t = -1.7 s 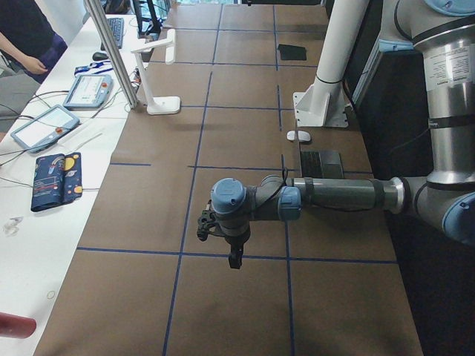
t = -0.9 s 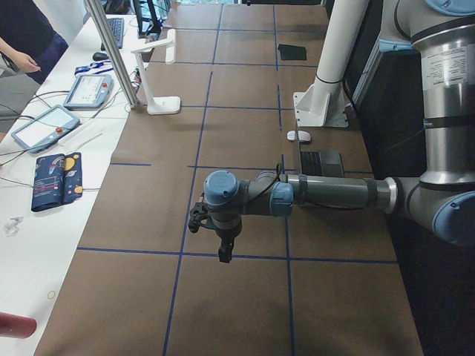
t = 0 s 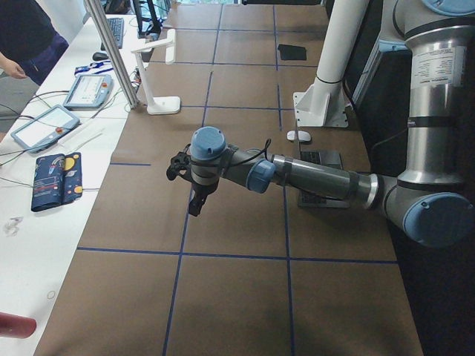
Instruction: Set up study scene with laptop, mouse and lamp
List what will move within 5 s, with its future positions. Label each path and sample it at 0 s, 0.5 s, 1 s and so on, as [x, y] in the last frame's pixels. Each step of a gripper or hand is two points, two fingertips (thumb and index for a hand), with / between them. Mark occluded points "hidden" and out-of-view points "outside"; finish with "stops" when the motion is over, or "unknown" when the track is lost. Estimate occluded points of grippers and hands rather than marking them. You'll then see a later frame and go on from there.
grey laptop: [318, 174] [318, 174] [318, 174] [318, 174] [318, 174] [318, 174] [317, 173] [310, 167] [293, 161] [264, 154] [235, 147]
hand on the left: [23, 71]/[26, 76] [26, 72]/[29, 76] [26, 72]/[29, 76] [25, 71]/[28, 75] [22, 70]/[25, 75] [17, 70]/[19, 74] [13, 70]/[15, 74] [13, 70]/[15, 74] [12, 67]/[15, 72] [10, 63]/[12, 67] [8, 58]/[10, 63]
robot's left gripper: [197, 212]/[209, 190] [206, 179]/[224, 163] [238, 151]/[257, 139] [267, 137]/[287, 127] [279, 144]/[301, 136] [287, 149]/[307, 143] [294, 151]/[300, 148] [289, 143]/[291, 143] [269, 139]/[270, 139] [244, 129]/[246, 130] [214, 115]/[215, 115]

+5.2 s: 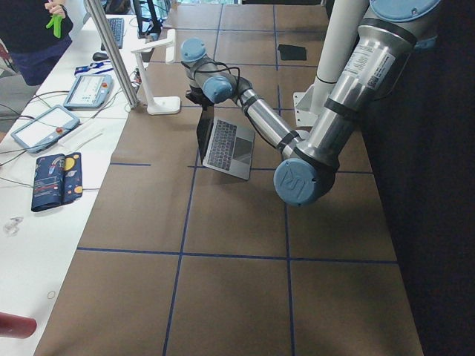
grey laptop: [224, 145] [220, 135] [215, 125] [211, 115] stops
hand on the left: [7, 56]/[9, 62] [7, 62]/[7, 67] [6, 67]/[6, 73] [5, 72]/[4, 78] [25, 84]/[24, 91] [35, 91]/[34, 97] stops
hand on the right: [52, 3]/[45, 6] [47, 13]/[42, 17] [43, 22]/[39, 28] [38, 32]/[35, 40] [32, 57]/[33, 64] [29, 73]/[32, 79] [28, 77]/[31, 83] [28, 81]/[30, 88] outside outside outside
robot's left gripper: [206, 110]/[207, 110] [192, 94]/[193, 94] [190, 83]/[191, 83] [191, 84]/[192, 84] [187, 87]/[193, 87] [181, 82]/[197, 84] [186, 95]/[206, 96] [201, 112]/[221, 106] [214, 148]/[229, 135] [221, 189]/[232, 172] [227, 210]/[237, 190]
robot's right gripper: [245, 4]/outside [245, 4]/outside [245, 4]/outside [245, 4]/outside [245, 4]/outside [245, 4]/outside [245, 4]/outside [244, 4]/outside [244, 5]/[243, 0] [252, 13]/[251, 9] [264, 23]/[264, 20]

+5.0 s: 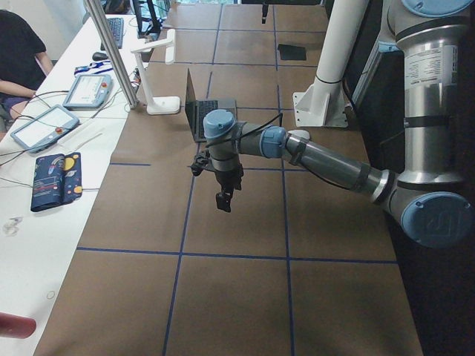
black mouse pad: [292, 53] [292, 53] [292, 53] [292, 53] [291, 53] [286, 55] [281, 56] [271, 61] [254, 69] [237, 77] [225, 80]
hand on the left: [34, 92]/[34, 96] [35, 92]/[35, 96] [38, 88]/[38, 93] [41, 85]/[41, 89] [43, 82]/[44, 85] outside outside outside outside outside outside
robot's right gripper: [264, 23]/[264, 20] [273, 32]/[273, 29] [278, 39]/[278, 35] [284, 44]/[283, 40] [286, 47]/[285, 44] [285, 47]/[285, 46] [280, 47]/[280, 47] [268, 51]/[268, 51] [251, 60]/[251, 60] [233, 69]/[233, 69] [216, 72]/[216, 72]

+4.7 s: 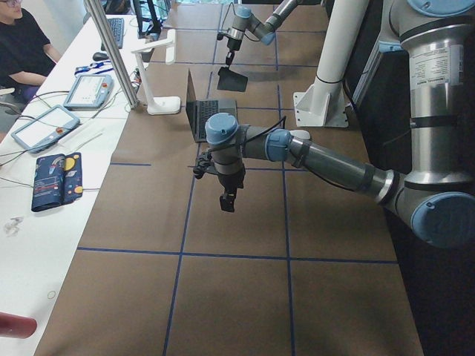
black mouse pad: [232, 80] [222, 81] [215, 81] stops
robot's left gripper: [231, 211]/[240, 189] [231, 210]/[240, 188] [231, 209]/[239, 188] [226, 196]/[237, 176] [228, 181]/[240, 163] [238, 168]/[247, 151] [254, 155]/[257, 140] [277, 147]/[277, 133] [294, 137]/[292, 124] [304, 136]/[303, 124] [301, 137]/[300, 124]
robot's right gripper: [226, 71]/[226, 71] [214, 72]/[214, 72] [213, 72]/[213, 72] [211, 61]/[213, 56] [215, 41]/[214, 33] [226, 13]/[223, 4] outside outside stops

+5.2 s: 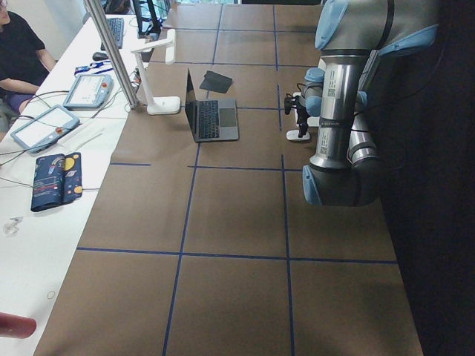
white computer mouse: [298, 136] [298, 136] [298, 136] [298, 135] [294, 129] [282, 116] [269, 103] [254, 95] [243, 87] [234, 80] [224, 73]
robot's left gripper: [300, 137]/[299, 124] [300, 140]/[298, 127] [300, 141]/[299, 129] [300, 141]/[299, 133] [298, 136]/[297, 127] [287, 125]/[286, 116] [271, 109]/[271, 100] [254, 100]/[254, 92] [243, 92]/[244, 85] [231, 85]/[232, 78] [226, 78]/[226, 71]

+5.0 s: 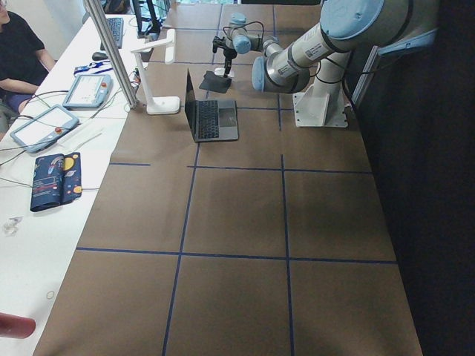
robot's left gripper: [226, 78]/[226, 71] [225, 80]/[224, 74] [225, 81]/[225, 74] [226, 77]/[226, 67] [225, 78]/[226, 68] [227, 89]/[230, 78] [222, 108]/[228, 97] [205, 136]/[216, 124] [196, 172]/[208, 157] [202, 213]/[214, 194] [216, 254]/[222, 229]

